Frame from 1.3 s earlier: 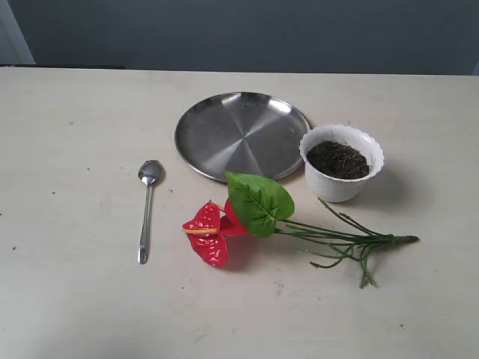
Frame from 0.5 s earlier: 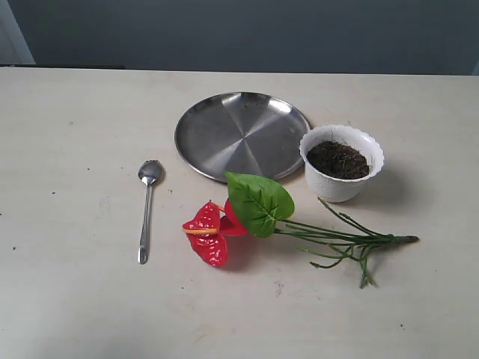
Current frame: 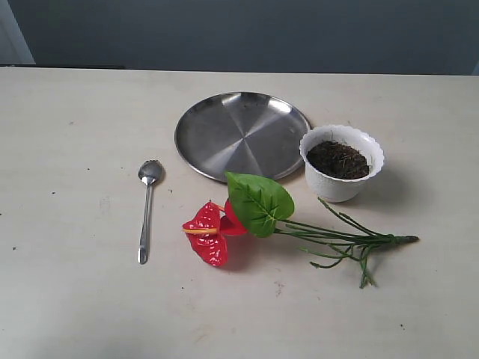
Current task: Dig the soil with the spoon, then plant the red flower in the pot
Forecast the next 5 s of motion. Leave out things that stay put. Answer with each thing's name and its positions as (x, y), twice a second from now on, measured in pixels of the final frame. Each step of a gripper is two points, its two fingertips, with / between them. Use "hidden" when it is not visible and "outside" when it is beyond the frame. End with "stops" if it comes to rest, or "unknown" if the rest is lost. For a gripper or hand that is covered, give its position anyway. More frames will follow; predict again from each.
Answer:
metal spoon: (147, 207) (147, 207) (147, 207) (147, 207) (147, 207) (147, 207) (147, 207) (152, 206) (138, 197) (119, 168) (144, 124)
robot's right gripper: outside outside (178, 77)/(191, 72) (127, 212)/(139, 206) (124, 230)/(136, 226) (113, 233)/(154, 218) (114, 213)/(153, 201) (127, 228)/(165, 219) (147, 227)/(152, 225) (116, 170)/(121, 168) (125, 173)/(129, 171)

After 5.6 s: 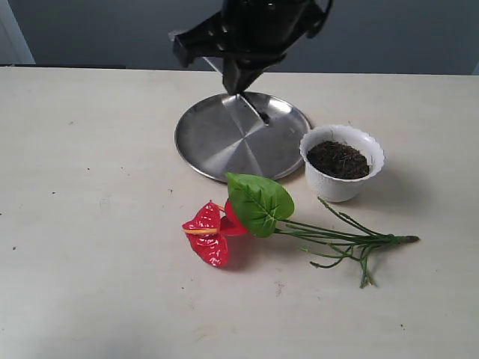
metal spoon: (222, 74) (301, 62) (379, 102) (380, 127) (362, 139) (360, 123) (352, 91) (344, 59) (368, 105) (375, 125) (377, 133)
robot's right gripper: (221, 89)/(225, 88) (303, 78)/(308, 76) (404, 121)/(409, 120) (355, 134)/(359, 135) (357, 129)/(360, 131) (384, 174)/(387, 175) (346, 161)/(350, 163) (342, 68)/(346, 71) (343, 76)/(346, 78) (389, 114)/(392, 116) (381, 154)/(385, 153)

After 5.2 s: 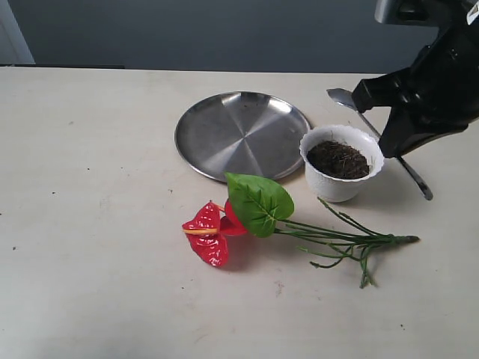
metal spoon: (379, 138) (382, 113) (355, 176) (365, 150) (361, 158) (359, 178) (354, 182) (359, 173) (350, 176) (347, 159) (348, 164)
robot's right gripper: (382, 150)/(386, 149) (386, 129)/(391, 128) (358, 186)/(363, 186) (359, 151)/(362, 153) (365, 160)/(368, 163) (359, 188)/(362, 191) (347, 184)/(350, 187) (359, 181)/(362, 184) (345, 186)/(348, 188) (349, 168)/(351, 171) (342, 171)/(344, 174)

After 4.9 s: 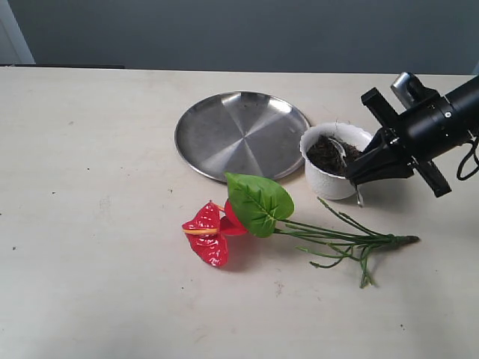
metal spoon: (347, 166) (346, 159) (334, 158) (325, 118) (287, 121) (256, 125) (253, 130) (249, 136) (244, 139) stops
robot's right gripper: (348, 179)/(350, 182) (353, 172)/(356, 174) (334, 176)/(337, 179) (318, 112)/(321, 114) (257, 113)/(260, 113) (261, 138)/(264, 138) (260, 141)/(262, 141) (255, 142)/(260, 141) (242, 130)/(262, 128) (243, 64)/(267, 60) (327, 93)/(350, 80)

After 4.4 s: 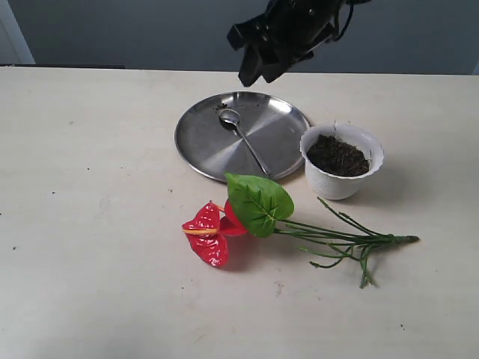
red flower with green leaf and stems: (284, 226) (284, 226) (284, 226) (284, 226) (283, 229) (282, 231) (282, 225) (283, 216) (283, 209) stops
robot's right gripper: (241, 82)/(264, 78) (312, 70)/(335, 60) (408, 257)/(421, 206) (353, 267)/(364, 221) (345, 263)/(359, 222) (322, 270)/(335, 231) (318, 263)/(325, 244) (329, 233)/(339, 215) (326, 246)/(341, 217) (314, 258)/(326, 230) (297, 239)/(310, 211)

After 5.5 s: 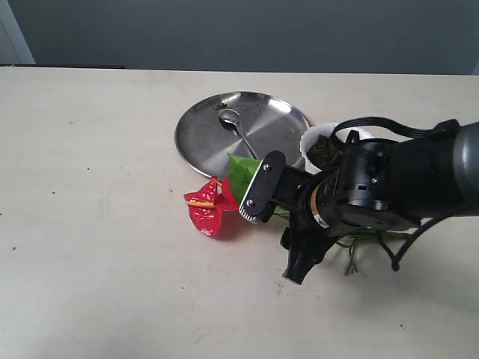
red flower with green leaf and stems: (282, 210) (284, 212) (279, 192) (276, 124) (323, 62) (354, 34) (355, 48) (357, 64) (361, 71) (361, 73) (356, 75)
robot's right gripper: (293, 244)/(306, 208) (293, 237)/(297, 228) (289, 212)/(291, 208) (277, 152)/(280, 149) (326, 80)/(330, 78) (365, 13)/(368, 12) (345, 53)/(348, 53) (339, 80)/(342, 79) (348, 86)/(351, 85) (349, 95)/(352, 95) (350, 100)/(353, 100)

